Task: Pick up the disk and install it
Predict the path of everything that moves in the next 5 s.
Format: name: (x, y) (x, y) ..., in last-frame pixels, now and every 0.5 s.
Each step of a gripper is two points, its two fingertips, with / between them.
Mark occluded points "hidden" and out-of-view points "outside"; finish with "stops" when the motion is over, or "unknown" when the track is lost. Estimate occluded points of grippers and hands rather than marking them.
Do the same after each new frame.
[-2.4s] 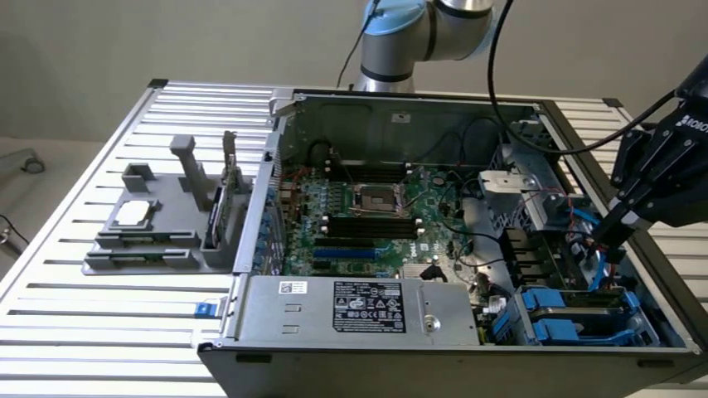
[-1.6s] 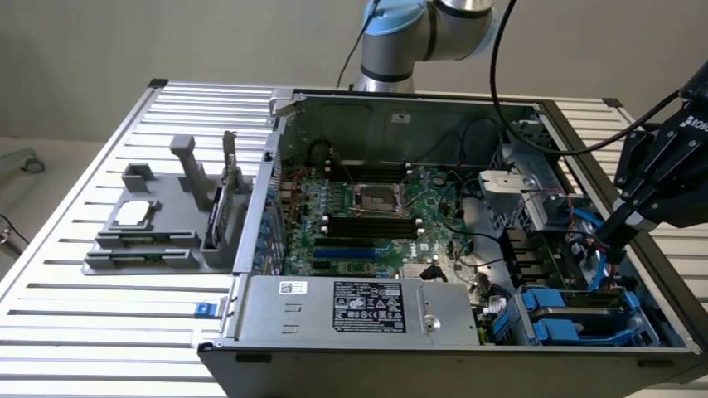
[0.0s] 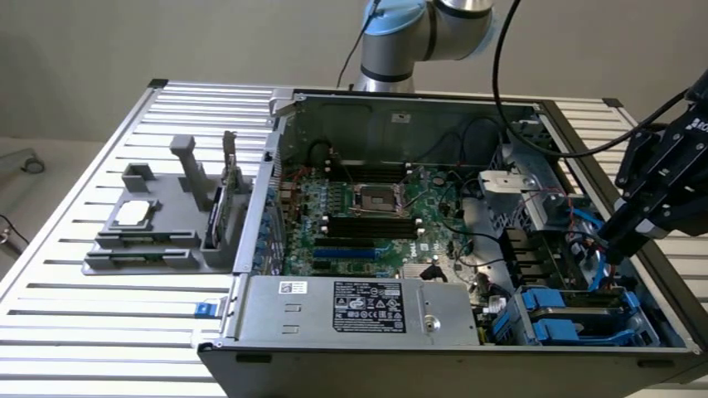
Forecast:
gripper: (616, 239)/(610, 233) (620, 245)/(610, 235) (625, 252)/(610, 236) (624, 256)/(609, 240) (623, 261)/(608, 245) (619, 260)/(610, 250) (617, 260)/(613, 255) (615, 261)/(611, 257) (601, 257)/(598, 253) (584, 252)/(584, 252) (578, 250)/(578, 250)

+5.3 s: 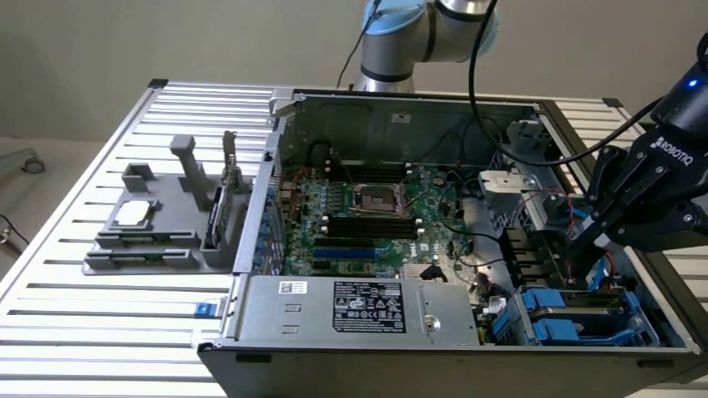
gripper: (578, 250)/(578, 250) (578, 252)/(576, 249) (579, 254)/(574, 247) (581, 254)/(576, 246) (586, 254)/(581, 247) (591, 255)/(585, 247) (595, 249)/(590, 242) (602, 246)/(596, 239) (606, 247)/(600, 240) stops

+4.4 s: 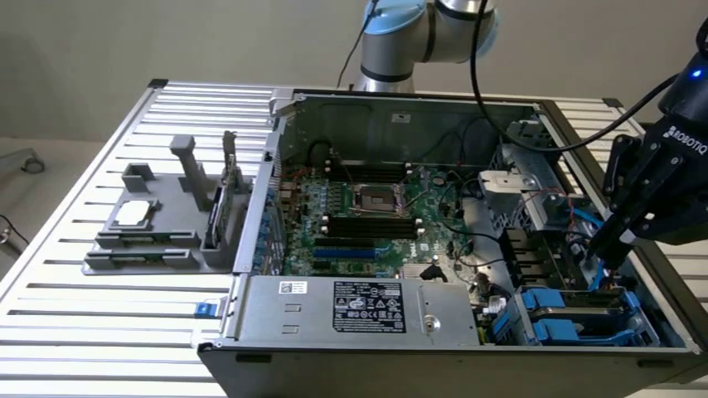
gripper: (606, 248)/(600, 241) (608, 250)/(602, 242) (609, 254)/(603, 247) (611, 259)/(604, 251) (611, 259)/(605, 252) (610, 257)/(603, 249) (608, 256)/(602, 248) (602, 254)/(598, 249) (594, 253)/(590, 248) (584, 255)/(581, 251) (581, 258)/(578, 254)

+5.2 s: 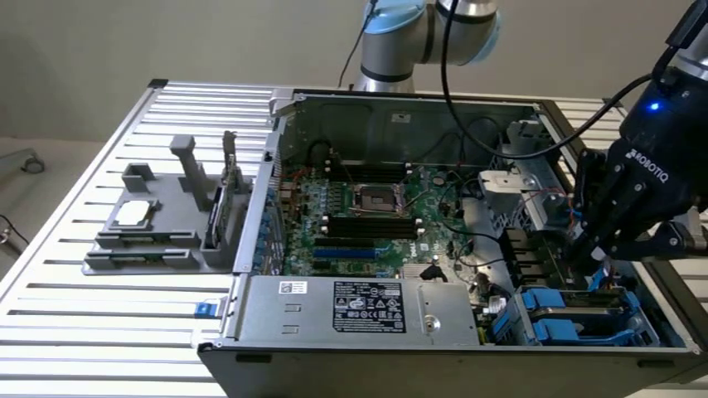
gripper: (579, 259)/(576, 254) (578, 260)/(574, 255) (578, 262)/(574, 257) (577, 267)/(574, 262) (576, 272)/(573, 268) (575, 276)/(572, 271) (575, 277)/(572, 272) stops

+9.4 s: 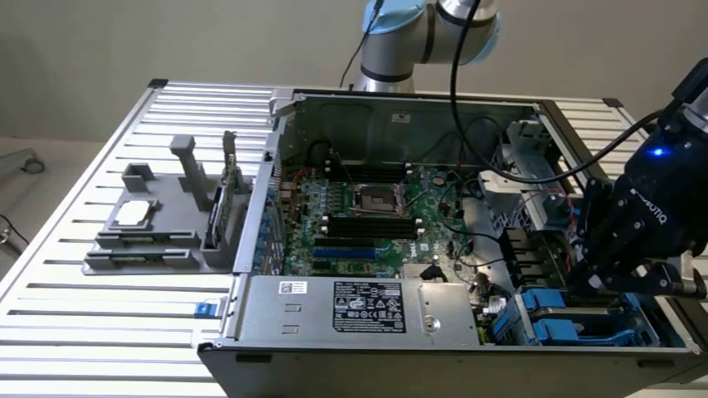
gripper: (579, 282)/(576, 277) (578, 282)/(575, 277) (578, 281)/(576, 277) (578, 282)/(576, 277) (576, 282)/(574, 278) (575, 283)/(573, 278) (584, 287)/(576, 269) (576, 294)/(564, 266) (562, 295)/(552, 267) (558, 284)/(555, 276) (557, 280)/(556, 280)

